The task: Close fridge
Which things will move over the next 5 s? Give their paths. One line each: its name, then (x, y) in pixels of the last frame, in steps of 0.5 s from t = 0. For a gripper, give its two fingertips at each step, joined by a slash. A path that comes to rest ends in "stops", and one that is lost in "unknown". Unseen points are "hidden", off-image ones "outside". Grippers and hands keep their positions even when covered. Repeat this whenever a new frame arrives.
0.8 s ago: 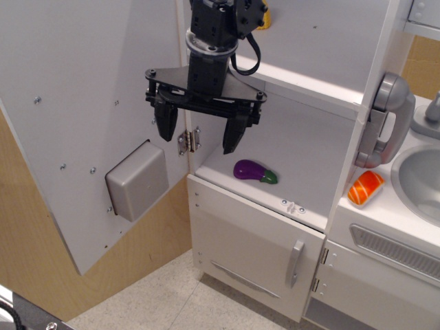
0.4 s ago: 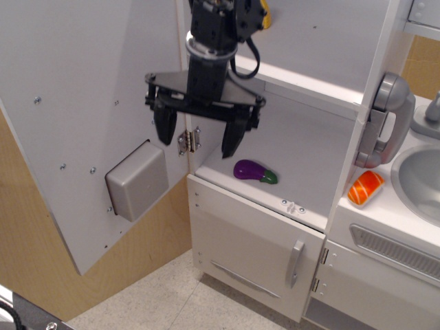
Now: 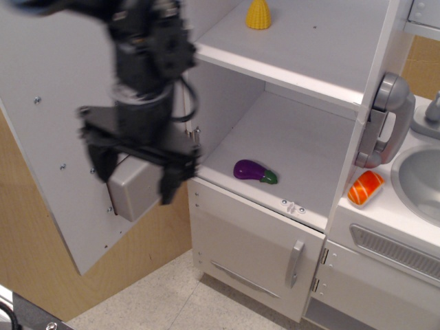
white upper fridge door: (96, 103) (96, 103) (96, 103) (96, 103) (96, 103) (96, 103) (113, 109) (194, 116) (248, 115) (271, 110) (276, 105)
black two-finger gripper: (103, 180)/(166, 204) outside outside outside outside outside outside (111, 96)/(162, 116) (157, 63)/(211, 76) (184, 44)/(236, 53) (186, 41)/(236, 48)

